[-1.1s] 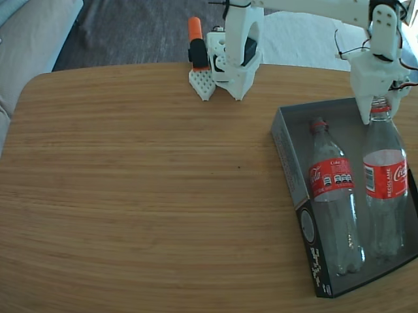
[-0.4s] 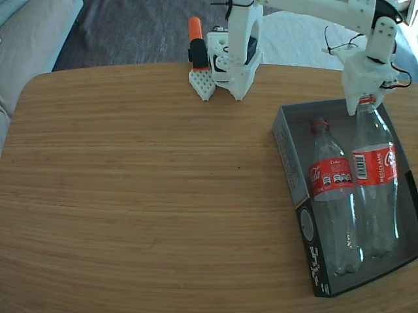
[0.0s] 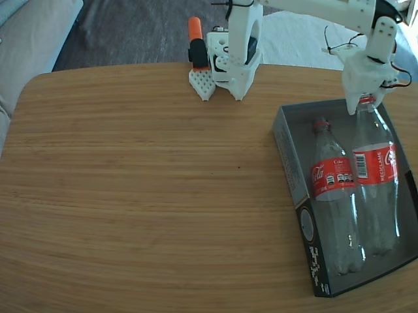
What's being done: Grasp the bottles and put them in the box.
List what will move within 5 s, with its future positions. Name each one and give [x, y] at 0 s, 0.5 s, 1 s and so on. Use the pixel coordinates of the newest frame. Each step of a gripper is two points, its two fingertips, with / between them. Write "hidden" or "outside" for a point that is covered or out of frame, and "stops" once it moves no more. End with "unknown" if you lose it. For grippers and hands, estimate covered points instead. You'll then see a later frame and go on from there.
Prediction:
clear Coca-Cola bottle with red label: [377, 177] [372, 188] stops
gripper: [354, 114]/[367, 111] [354, 112]/[381, 111] [349, 133]/[380, 138] [310, 167]/[351, 199] [227, 178]/[243, 223] [220, 162]/[234, 196] [230, 157]/[248, 186] [230, 154]/[242, 171] [228, 148]/[228, 148] [231, 148]/[231, 148] [231, 152]/[231, 152]

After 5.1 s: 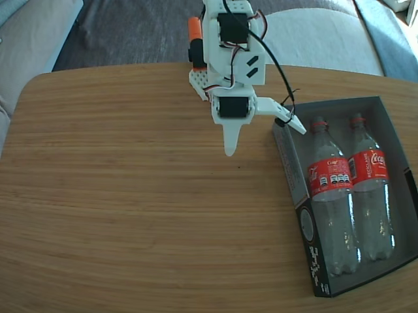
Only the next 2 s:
gripper: [230, 153]/[230, 153] [219, 153]/[219, 153] [211, 151]/[211, 151] stops

